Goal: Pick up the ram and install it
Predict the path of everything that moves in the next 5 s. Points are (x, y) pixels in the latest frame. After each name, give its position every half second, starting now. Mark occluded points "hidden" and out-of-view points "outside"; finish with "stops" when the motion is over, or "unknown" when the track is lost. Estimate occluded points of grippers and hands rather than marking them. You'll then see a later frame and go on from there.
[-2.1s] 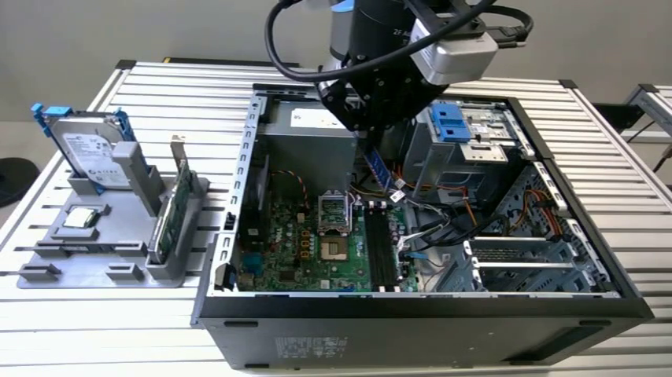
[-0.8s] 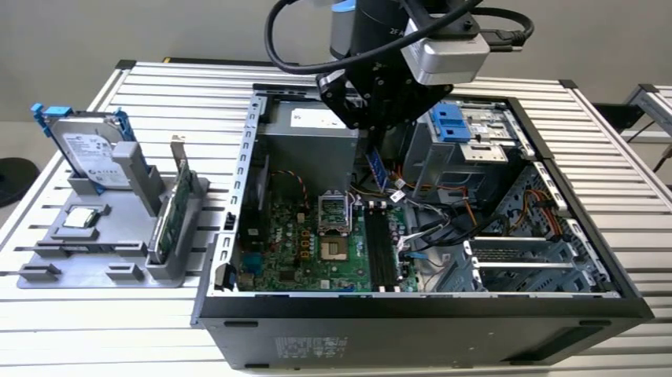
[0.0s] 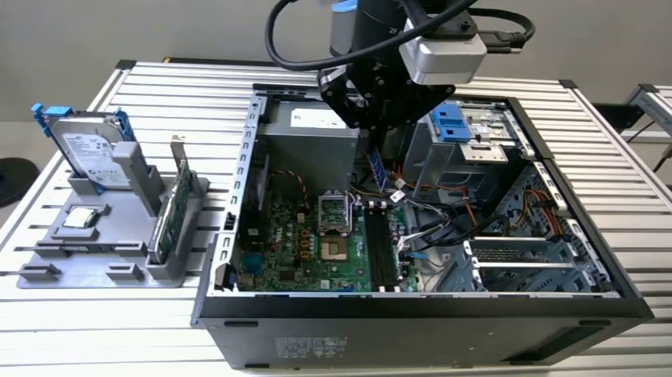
RAM stick: (372, 148) (373, 148) (375, 148) (377, 149) (379, 149) (381, 150) (383, 151) stops

